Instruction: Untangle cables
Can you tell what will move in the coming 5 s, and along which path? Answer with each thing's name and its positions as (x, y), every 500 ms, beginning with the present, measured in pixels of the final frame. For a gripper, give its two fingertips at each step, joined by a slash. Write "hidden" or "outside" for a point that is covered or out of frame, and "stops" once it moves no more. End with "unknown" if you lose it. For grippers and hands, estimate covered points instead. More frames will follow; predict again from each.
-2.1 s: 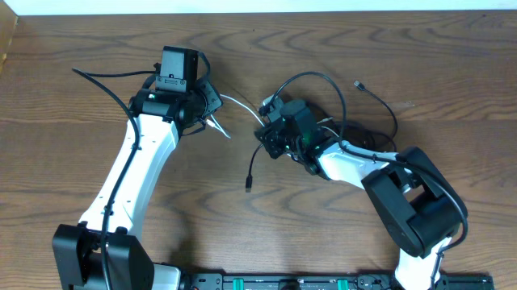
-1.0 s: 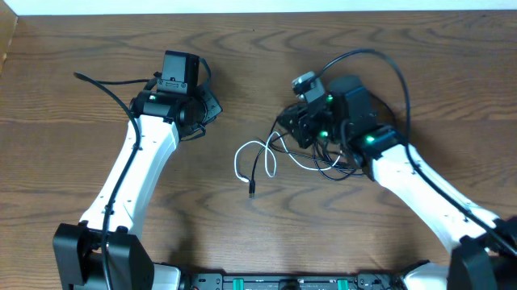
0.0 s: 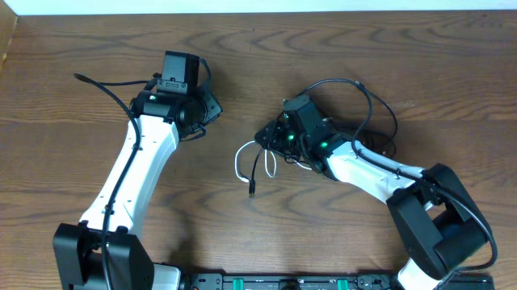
white cable: (276, 156) (272, 139) (268, 134) (288, 126) (317, 113) (315, 112) (315, 111) (315, 112) (315, 112) (310, 118) (299, 131)
black cable: (328, 142) (327, 139) (326, 139) (326, 139) (326, 139) (326, 139) (326, 139) (326, 139) (326, 139) (325, 138) (321, 134)
robot's left gripper: (204, 114)/(212, 109) (204, 115)/(212, 110) (212, 111)/(219, 106) (243, 107)/(275, 107) (276, 125)/(306, 136) (276, 118)/(304, 129) (282, 113)/(306, 122) (287, 115)/(303, 121) (292, 117)/(298, 119) (294, 118)/(295, 118) (282, 95)/(284, 95)
robot's right gripper: (257, 136)/(263, 139) (255, 115)/(255, 115) (261, 98)/(261, 98) (298, 74)/(298, 74) (327, 66)/(327, 66) (330, 70)/(330, 70) (329, 72)/(329, 72) (328, 73)/(328, 73) (328, 74)/(328, 74) (328, 76)/(328, 76) (346, 107)/(364, 113)

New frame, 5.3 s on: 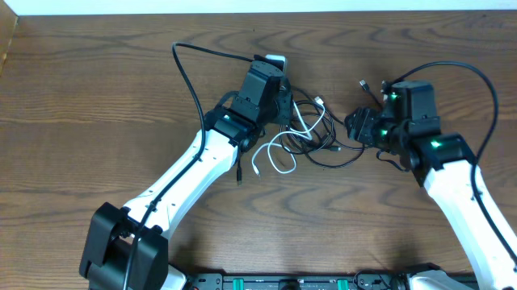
white cable: (292, 139) (302, 143) (283, 130) (266, 128) (267, 144) (260, 151) (191, 147) (191, 146) (208, 121) (216, 109) (220, 114)
black cable: (319, 131) (322, 135) (326, 142) (327, 145) (327, 145) (327, 145) (269, 144) (241, 145) (238, 146) (238, 147) (267, 143)
robot's left gripper: (284, 95)/(286, 95) (298, 102)/(300, 102) (273, 74)/(275, 74) (247, 81)/(248, 81) (246, 105)/(248, 105) (220, 139)/(221, 139) (117, 90)/(118, 88) (173, 100)/(174, 99) (227, 59)/(228, 59) (226, 52)/(227, 52) (207, 54)/(208, 54)
robot's right gripper: (346, 120)/(367, 128) (335, 135)/(350, 141) (348, 146)/(357, 149) (349, 145)/(365, 150) (347, 112)/(372, 122) (336, 116)/(362, 125) (335, 117)/(362, 126) (334, 114)/(362, 123) (289, 124)/(318, 126) (265, 144)/(288, 136) (333, 139)/(358, 135)

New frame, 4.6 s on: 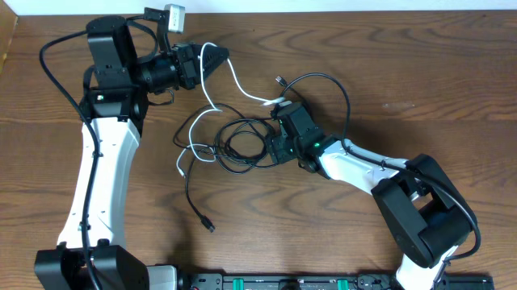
white cable: (218, 107) (220, 116) (223, 125) (226, 128) (238, 131) (252, 136) (238, 123) (235, 128) (256, 133) (259, 135) (260, 136)
black cable: (238, 147) (275, 142) (312, 137) (328, 135) (333, 131) (352, 120) (374, 115) (380, 116) (382, 115) stops
robot's left gripper: (226, 52)/(226, 52) (206, 56)/(207, 56) (175, 92)/(176, 91) (171, 90)/(173, 89) (196, 87)/(197, 86) (212, 95)/(212, 95) (141, 81)/(142, 81) (149, 86)/(150, 86) (196, 91)/(197, 91) (202, 95)/(203, 95) (202, 97)/(203, 97)
robot's right gripper: (269, 143)/(291, 135) (348, 137)/(374, 135) (365, 116)/(399, 119) (316, 131)/(342, 134) (284, 139)/(312, 159) (331, 138)/(331, 138) (381, 138)/(381, 138) (391, 130)/(416, 145) (365, 143)/(380, 153) (315, 169)/(334, 190) (316, 175)/(323, 190)

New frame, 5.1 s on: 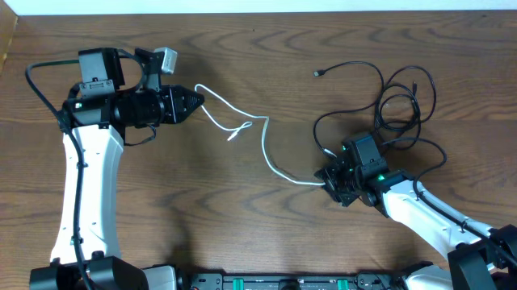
white cable: (260, 136) (254, 132) (255, 130) (257, 138) (258, 146) (256, 153) (253, 160) (259, 167) (261, 169) (262, 172) (264, 176)
robot's left gripper: (202, 98)/(203, 98) (203, 102)/(204, 102) (210, 106)/(211, 106) (230, 125)/(231, 125) (230, 131)/(231, 130) (231, 138)/(232, 137) (228, 158)/(229, 157) (236, 161)/(237, 160) (240, 163)/(242, 163) (238, 177)/(239, 176) (244, 183)/(245, 183)
robot's right gripper: (317, 174)/(321, 183) (313, 152)/(313, 152) (309, 129)/(309, 129) (287, 139)/(287, 139) (268, 153)/(269, 153) (268, 159)/(270, 158) (268, 161)/(275, 162) (269, 163)/(280, 168) (277, 168)/(291, 175) (276, 174)/(302, 191) (272, 170)/(298, 188)

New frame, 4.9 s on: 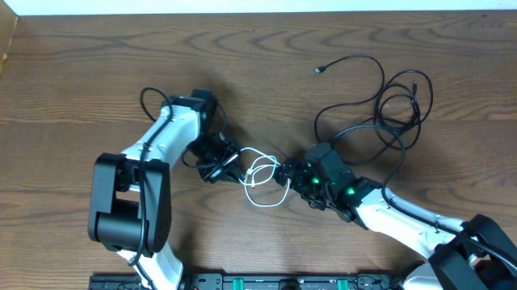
white cable: (263, 175) (265, 181) (263, 183) (263, 183) (262, 180) (266, 182) (277, 186) (281, 186) stops
robot's left gripper: (241, 180)/(242, 180) (244, 198)/(246, 198) (240, 194)/(241, 193) (239, 193)/(240, 192) (229, 183)/(231, 183) (247, 191)/(249, 190) (261, 197)/(262, 196) (268, 197)/(269, 196) (271, 197)/(272, 197) (273, 195)/(275, 194) (276, 195)/(278, 194)
robot's right gripper: (274, 173)/(300, 192) (272, 171)/(298, 190) (269, 179)/(295, 196) (269, 184)/(297, 198) (286, 177)/(315, 188) (277, 184)/(307, 187) (280, 183)/(302, 187) (284, 184)/(295, 186) (291, 188)/(291, 188) (281, 182)/(294, 185) (278, 180)/(292, 184)

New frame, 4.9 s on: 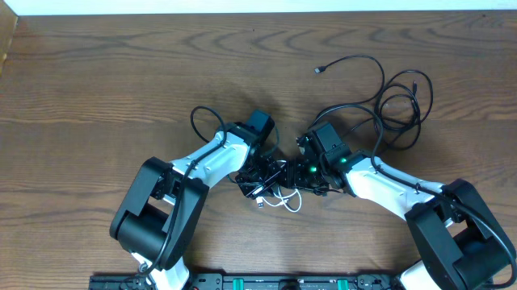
white cable: (282, 188) (281, 186) (282, 182) (283, 181) (284, 180) (284, 180) (284, 180) (284, 180) (282, 182) (282, 184) (284, 166)
robot's left gripper: (276, 195)/(277, 194) (272, 191)/(274, 190) (261, 174)/(275, 166) (252, 171)/(277, 158) (243, 184)/(272, 182) (242, 169)/(272, 173) (248, 177)/(276, 181) (255, 172)/(282, 178) (259, 175)/(276, 180) (266, 179)/(267, 179) (264, 160)/(266, 160)
robot's right gripper: (277, 180)/(292, 184) (281, 180)/(309, 189) (318, 160)/(355, 169) (354, 134)/(392, 150) (359, 130)/(397, 147) (359, 130)/(397, 147) (358, 130)/(396, 146) (358, 129)/(395, 145) (357, 129)/(395, 145) (357, 126)/(394, 142) (356, 124)/(394, 141)

